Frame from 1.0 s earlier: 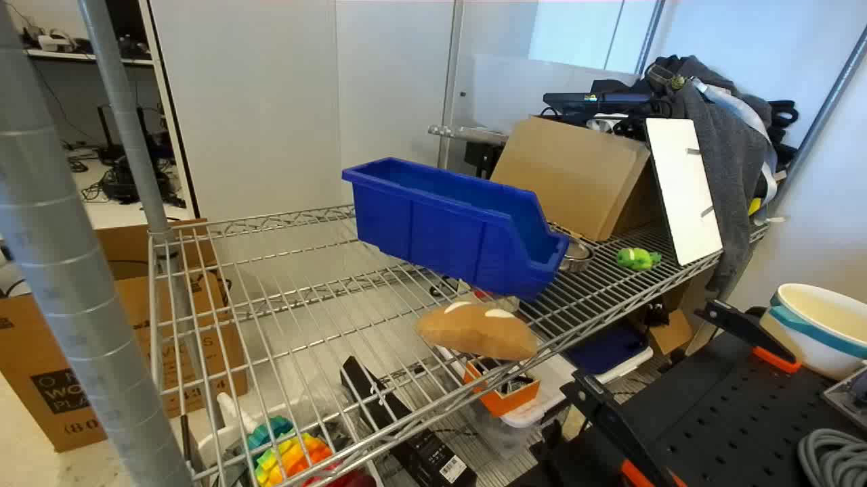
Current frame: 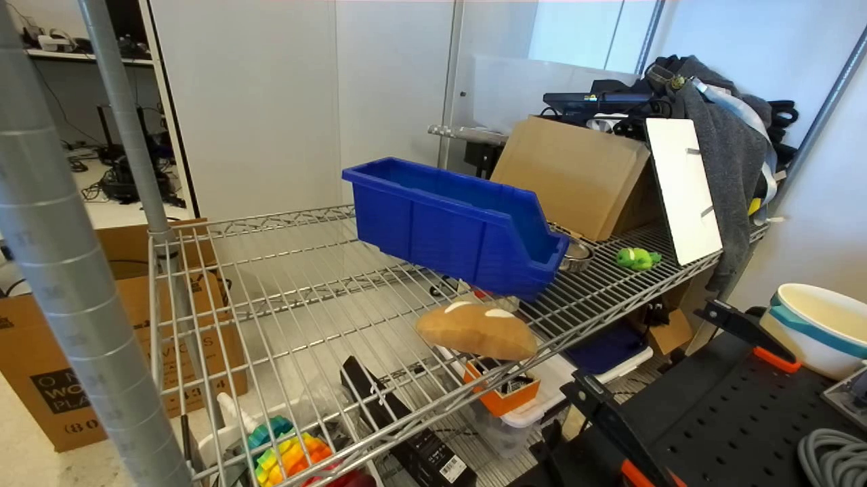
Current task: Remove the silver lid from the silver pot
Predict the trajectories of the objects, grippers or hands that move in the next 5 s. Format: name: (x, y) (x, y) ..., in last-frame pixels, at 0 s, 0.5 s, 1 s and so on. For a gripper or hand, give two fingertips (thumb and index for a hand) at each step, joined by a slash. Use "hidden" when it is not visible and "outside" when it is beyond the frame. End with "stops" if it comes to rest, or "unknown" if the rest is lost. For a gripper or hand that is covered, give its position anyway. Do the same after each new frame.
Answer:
silver lid: (569, 245) (569, 245) (569, 245) (569, 245) (569, 245) (569, 245) (569, 245) (567, 243) (554, 230) (523, 200) (504, 188)
gripper: outside (732, 68)/(689, 34) (652, 140)/(606, 130) (606, 201)/(561, 198) (595, 220)/(550, 218) (597, 231)/(550, 228) (592, 242)/(556, 240) (572, 243)/(560, 243) (561, 219)/(550, 218) (531, 169)/(521, 167) (509, 206)/(500, 205)

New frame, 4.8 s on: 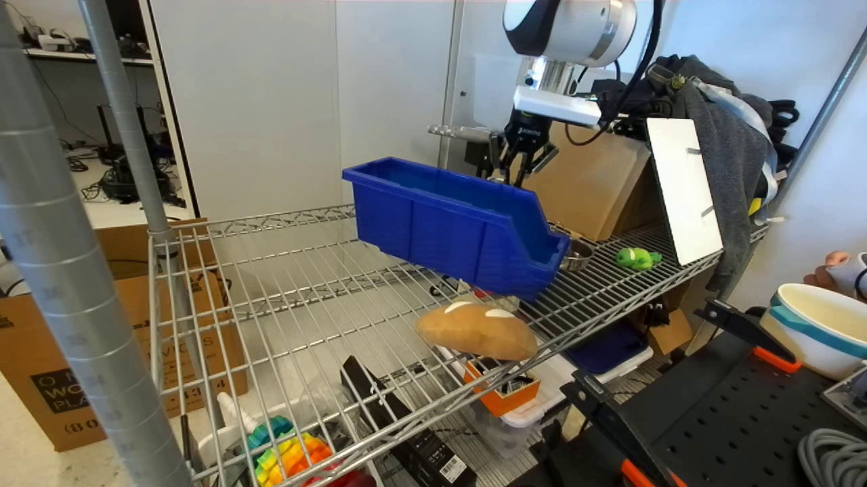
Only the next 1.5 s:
human hand: (829, 258)/(805, 279) (827, 266)/(782, 268) (791, 292)/(769, 291) (850, 225)/(835, 233)
gripper: (516, 189)/(506, 187) (508, 218)/(499, 217) (510, 225)/(500, 223) (514, 222)/(488, 218)

